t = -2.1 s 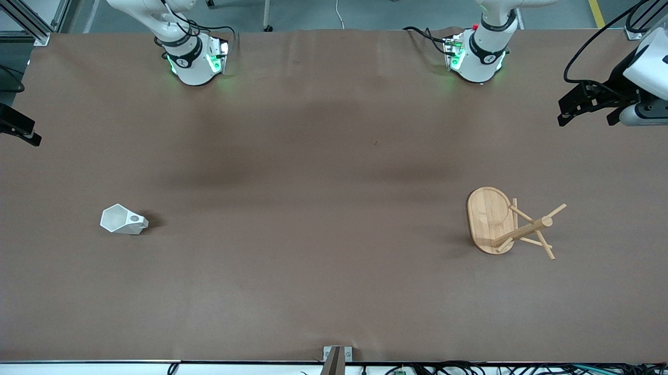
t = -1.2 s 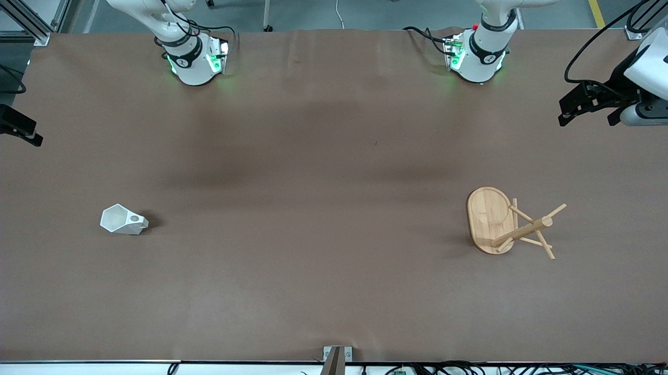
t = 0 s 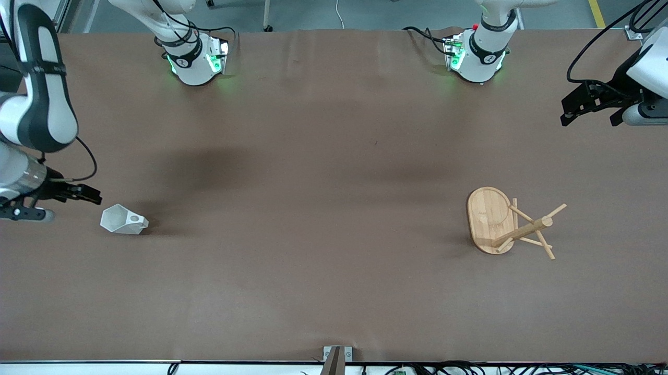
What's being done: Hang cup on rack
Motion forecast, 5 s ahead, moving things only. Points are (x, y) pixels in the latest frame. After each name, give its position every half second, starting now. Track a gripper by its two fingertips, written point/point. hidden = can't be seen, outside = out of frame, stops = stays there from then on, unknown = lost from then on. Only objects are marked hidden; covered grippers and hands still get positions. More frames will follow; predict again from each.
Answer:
white faceted cup: (123, 220) (123, 220) (123, 220) (123, 220) (124, 223) (139, 223) (175, 220) (228, 209) (275, 195) (310, 179) (327, 161)
robot's left gripper: (564, 123)/(610, 123) (564, 123)/(610, 123) (570, 126)/(615, 126) (569, 129)/(614, 128) (569, 129)/(614, 128) (567, 128)/(613, 128) (565, 128)/(611, 128) (564, 128)/(610, 128) (500, 108)/(545, 122) (436, 81)/(472, 107) (398, 80)/(423, 113)
robot's right gripper: (66, 198)/(97, 201) (81, 207)/(110, 209) (96, 213)/(118, 214) (107, 218)/(109, 218) (106, 220)/(107, 220) (118, 222)/(120, 222) (159, 217)/(160, 217) (217, 210)/(218, 210) (271, 193)/(272, 193) (299, 178)/(300, 178) (319, 165)/(319, 164)

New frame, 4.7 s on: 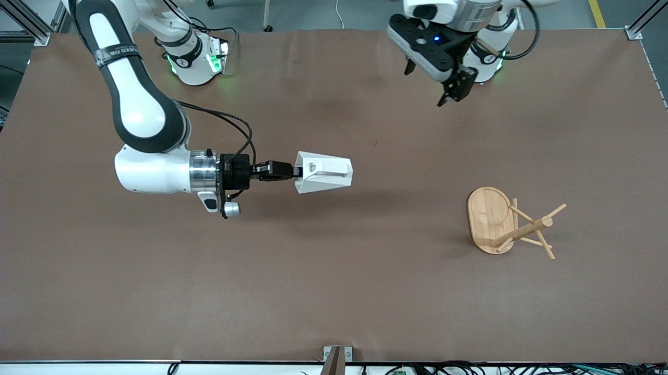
white faceted cup: (323, 173) (332, 150) (338, 132) (339, 126) (341, 125) (341, 124) (341, 123) (341, 122) (341, 122) (347, 128) (368, 150)
robot's left gripper: (409, 75)/(439, 104) (384, 91)/(404, 126) (372, 106)/(385, 143) (366, 97)/(379, 134) (357, 87)/(371, 123) (353, 93)/(367, 128) (350, 97)/(364, 132) (352, 104)/(363, 132) (353, 106)/(363, 132) (357, 110)/(367, 135) (372, 128)/(392, 149)
robot's right gripper: (310, 171)/(311, 171) (325, 158)/(325, 158) (325, 135)/(325, 135) (327, 132)/(328, 132) (329, 132)/(329, 131) (330, 131)/(330, 130) (330, 130)/(331, 129) (331, 128)/(331, 128) (331, 129)/(331, 127) (313, 149)/(314, 136) (260, 186)/(264, 173)

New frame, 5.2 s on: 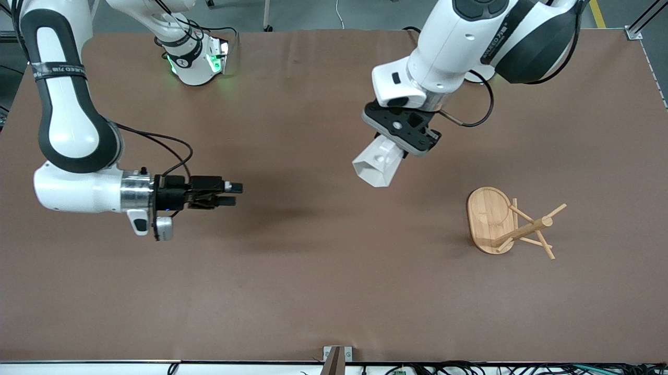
white faceted cup: (379, 161) (425, 177) (464, 192) (469, 206) (479, 217) (477, 216) (480, 212) (489, 207) (494, 209) (499, 210) (502, 212)
robot's left gripper: (380, 138)/(404, 154) (420, 152)/(447, 164) (455, 167)/(483, 175) (460, 184)/(485, 193) (473, 195)/(497, 205) (471, 193)/(495, 203) (473, 189)/(497, 198) (483, 186)/(507, 194) (489, 187)/(513, 196) (494, 188)/(517, 196) (494, 191)/(518, 199)
robot's right gripper: (234, 201)/(241, 189) (186, 213)/(201, 202) (127, 217)/(158, 210) (51, 204)/(92, 200) (15, 174)/(62, 171) (8, 133)/(54, 135) (8, 133)/(52, 137) (10, 132)/(54, 136) (21, 134)/(65, 136) stops

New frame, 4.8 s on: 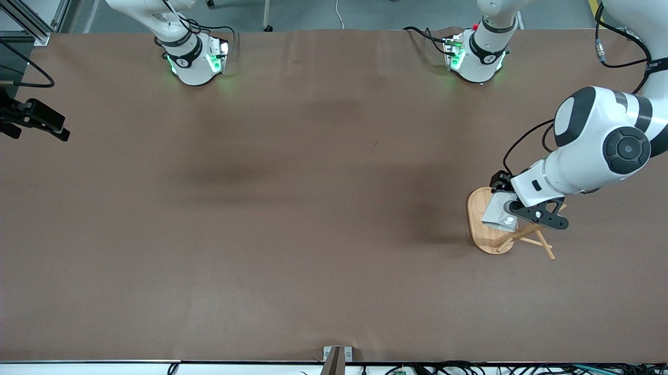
white faceted cup: (501, 211) (504, 213) (511, 222) stops
robot's left gripper: (495, 190)/(518, 198) (497, 191)/(520, 200) (498, 192)/(530, 204) (510, 198)/(546, 209) (527, 193)/(567, 201) (544, 180)/(588, 188) (560, 167)/(607, 172) (563, 132)/(613, 135) (560, 118)/(608, 120) (556, 118)/(602, 119) (556, 118)/(602, 119)

